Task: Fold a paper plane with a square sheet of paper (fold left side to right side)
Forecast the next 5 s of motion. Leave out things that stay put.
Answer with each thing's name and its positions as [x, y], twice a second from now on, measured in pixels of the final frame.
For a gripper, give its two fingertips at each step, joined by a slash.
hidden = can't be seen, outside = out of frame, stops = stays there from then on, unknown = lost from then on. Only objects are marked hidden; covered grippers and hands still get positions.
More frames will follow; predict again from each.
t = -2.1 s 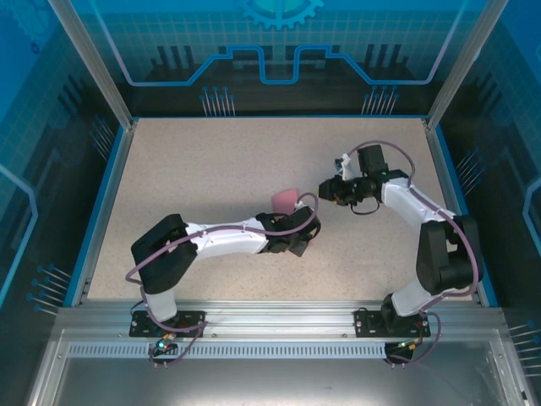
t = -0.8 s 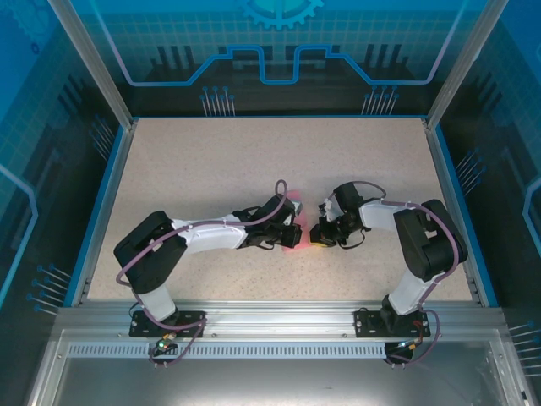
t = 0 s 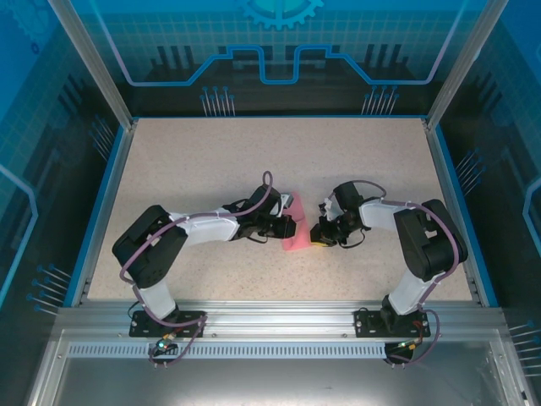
robot's left gripper: [293, 230]/[294, 231] [283, 233]/[285, 233] [279, 231]/[282, 231] [279, 230]/[281, 230] [278, 230]/[280, 231] [279, 229]/[281, 230] [279, 230]/[281, 231] [279, 230]/[281, 231] [279, 230]/[281, 231] [279, 230]/[281, 230] [273, 221]/[282, 223]
robot's right gripper: [310, 242]/[312, 242] [310, 241]/[312, 242] [309, 241]/[311, 242] [309, 241]/[310, 242] [309, 241]/[310, 242] [309, 241]/[310, 242] [307, 239]/[310, 240] [288, 215]/[289, 216] [287, 222]/[289, 223] stops

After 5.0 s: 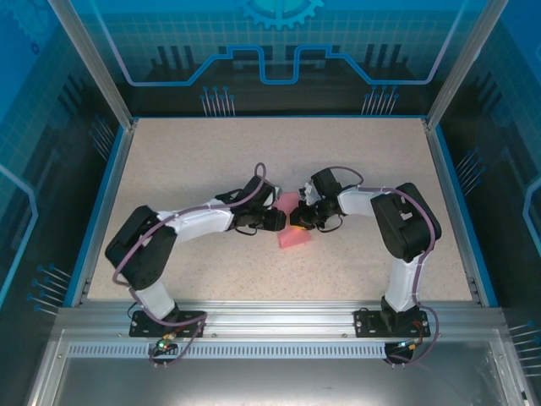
robot's left gripper: [273, 222]/[282, 223] [284, 234]/[292, 236] [285, 241]/[292, 243] [286, 243]/[292, 245] [285, 243]/[291, 245] [285, 244]/[290, 245] [285, 243]/[291, 245] [285, 243]/[291, 244] [288, 238]/[294, 240] [290, 237]/[295, 238] [286, 243]/[290, 244]
robot's right gripper: [290, 225]/[292, 226] [290, 225]/[292, 226] [290, 225]/[292, 226] [292, 227]/[293, 227] [290, 233]/[291, 234] [294, 228]/[295, 228] [308, 214]/[309, 214] [293, 222]/[295, 222] stops

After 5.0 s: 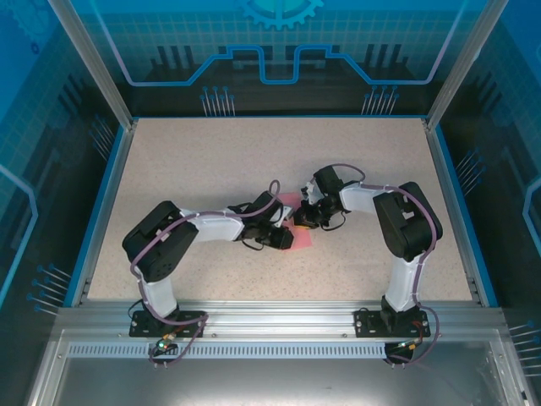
pink paper sheet: [291, 222] [291, 222] [292, 222] [292, 222] [291, 222] [291, 221] [291, 220] [291, 220] [299, 195] [303, 172] [294, 163]
robot's left gripper: [286, 243]/[290, 245] [278, 256]/[281, 257] [290, 238]/[294, 239] [288, 246]/[292, 247] [282, 250]/[285, 251] [273, 251]/[278, 252] [273, 230]/[287, 232] [271, 228]/[285, 228] [261, 222]/[281, 221] [258, 191]/[277, 189] [277, 182]/[286, 179]
robot's right gripper: [294, 225]/[296, 226] [294, 225]/[296, 226] [294, 225]/[296, 226] [294, 225]/[296, 226] [295, 226]/[296, 227] [293, 224]/[296, 225] [303, 209]/[316, 213] [292, 218]/[302, 222] [293, 214]/[293, 214] [312, 169]/[312, 169] [303, 159]/[303, 159]

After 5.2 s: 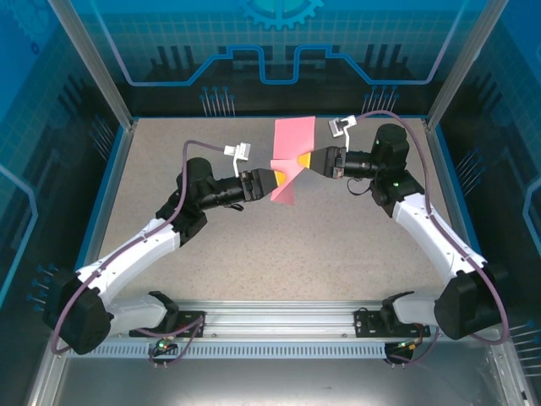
pink paper sheet: [291, 159] [292, 158] [293, 169] [277, 188] [273, 210] [280, 219] stops
robot's left gripper: [280, 180]/[285, 177] [281, 178]/[283, 177] [283, 187]/[284, 187] [269, 203]/[270, 204] [270, 225]/[271, 226] [281, 231]/[294, 239] [258, 207]/[286, 208] [251, 215]/[272, 208] [261, 220]/[275, 215] [265, 221]/[271, 219] [267, 222]/[268, 221]
robot's right gripper: [299, 160]/[300, 160] [299, 160]/[300, 160] [311, 167]/[317, 169] [363, 201]/[380, 207] [369, 211]/[387, 217] [363, 214]/[381, 222] [323, 212]/[338, 217] [288, 195]/[297, 199] [286, 200]/[295, 204] [287, 202]/[296, 205] [289, 209]/[302, 209]

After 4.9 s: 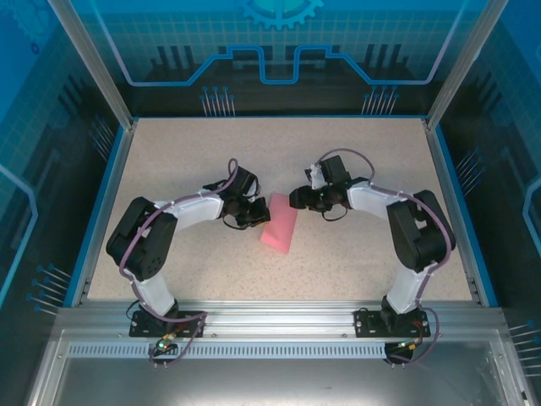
robot's right gripper: [290, 203]/[302, 205] [269, 258]/[282, 241] [273, 261]/[281, 247] [281, 253]/[285, 245] [280, 258]/[292, 236] [278, 265]/[291, 238] [272, 262]/[282, 234] [276, 257]/[289, 231] [272, 254]/[288, 228] [261, 252]/[274, 228] [268, 241]/[270, 237]

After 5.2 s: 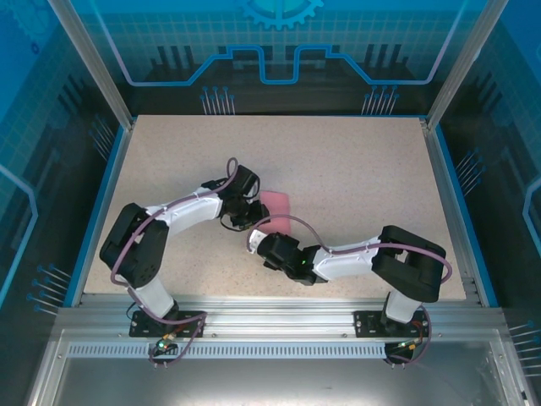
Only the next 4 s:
robot's left gripper: [257, 225]/[266, 222] [267, 200]/[274, 198] [278, 207]/[284, 205] [280, 212]/[285, 211] stops
robot's right gripper: [271, 242]/[272, 240] [275, 242]/[276, 241] [274, 244]/[277, 240] [274, 245]/[279, 237] [272, 239]/[275, 235] [280, 232]/[280, 232] stops

